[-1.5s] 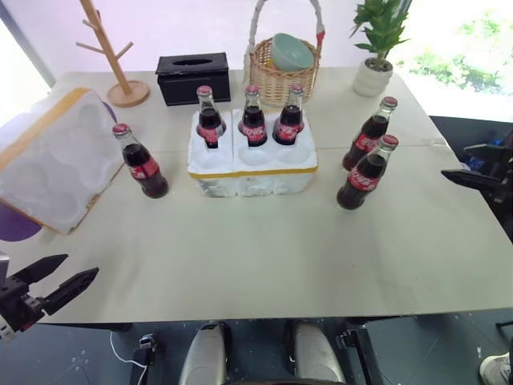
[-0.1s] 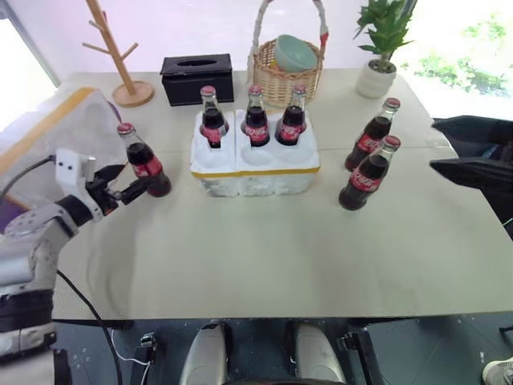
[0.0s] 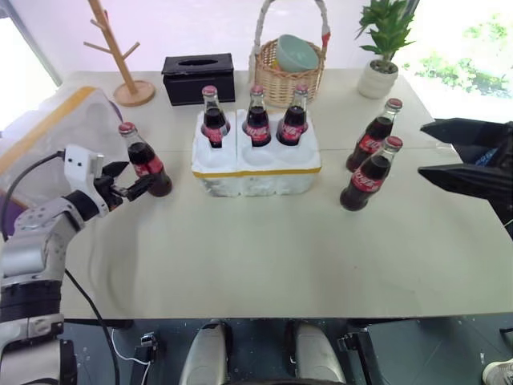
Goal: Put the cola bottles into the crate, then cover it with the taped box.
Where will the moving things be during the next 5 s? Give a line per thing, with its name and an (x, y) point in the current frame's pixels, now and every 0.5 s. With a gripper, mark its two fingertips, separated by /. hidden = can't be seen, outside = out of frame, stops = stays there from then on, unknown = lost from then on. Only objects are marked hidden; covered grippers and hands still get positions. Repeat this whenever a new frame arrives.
glass cola bottle: (146, 162) (147, 160) (147, 158) (204, 111) (214, 136) (215, 144) (219, 147) (216, 147) (208, 146) stops
glass cola bottle: (368, 176) (371, 176) (374, 176) (376, 176) (376, 176) (374, 176) (374, 176) (372, 176) (366, 128) (287, 106) (261, 128)
white foam box with yellow tape: (53, 158) (56, 155) (59, 152) (62, 149) (62, 149) (59, 149) (60, 152) (59, 152) (50, 156) stops
left gripper: (158, 175)/(130, 162) (167, 173)/(142, 161) (176, 172)/(154, 160) (230, 132)/(211, 118) (236, 152)/(218, 136) (200, 131)/(183, 105) (233, 210)/(222, 176) (251, 197)/(238, 163) (243, 198)/(228, 166) (230, 194)/(211, 164) (228, 192)/(208, 163)
right gripper: (418, 169)/(419, 128) (391, 181)/(395, 138) (365, 192)/(370, 148) (355, 193)/(365, 154) (353, 193)/(367, 158) (375, 209)/(394, 180) (367, 195)/(397, 184) (348, 181)/(376, 171) (341, 137)/(366, 126) (263, 120)/(286, 108) (242, 144)/(265, 135)

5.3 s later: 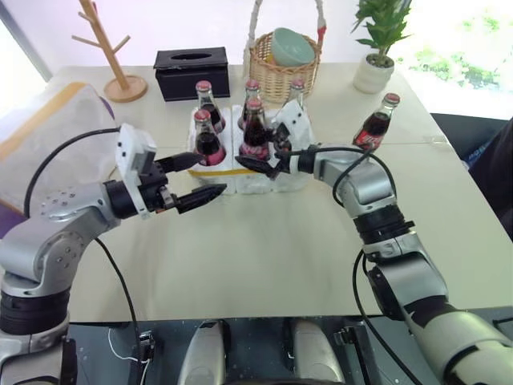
glass cola bottle: (371, 132) (377, 134) (375, 134) (376, 134) (333, 126) (302, 128) (298, 140) (299, 141) (294, 140) (296, 140) (298, 140)
white foam box with yellow tape: (50, 154) (57, 151) (55, 152) (54, 152) (54, 152) (54, 152) (50, 154) (51, 154) (48, 156) (53, 152) (64, 122)
left gripper: (227, 185)/(205, 156) (235, 180)/(212, 152) (246, 184)/(225, 153) (255, 185)/(236, 155) (250, 185)/(228, 155) (245, 184)/(222, 155) (183, 191)/(158, 159) outside outside (34, 214)/(24, 206) (33, 187)/(22, 177)
right gripper: (235, 158)/(260, 133) (314, 155)/(339, 137) (336, 147)/(359, 134) (354, 140)/(375, 131) (310, 140)/(332, 128) (281, 146)/(303, 127) (306, 147)/(326, 120) (335, 138)/(345, 105) (348, 134)/(348, 91) (352, 127)/(353, 79) (353, 131)/(358, 83)

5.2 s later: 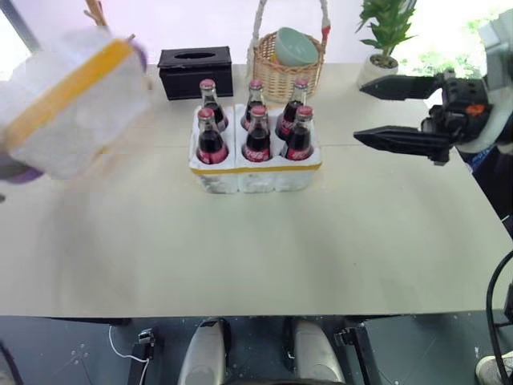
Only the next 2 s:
white foam box with yellow tape: (68, 104) (195, 34) (220, 67) (245, 101) (254, 114)
left gripper: (32, 168)/(20, 158) (115, 89)/(100, 71) (133, 111)/(125, 86) (152, 134)/(149, 101) (149, 148)/(143, 110)
right gripper: (353, 136)/(359, 89) (358, 137)/(370, 98) (357, 139)/(370, 101) (356, 141)/(370, 104) (358, 151)/(374, 116)

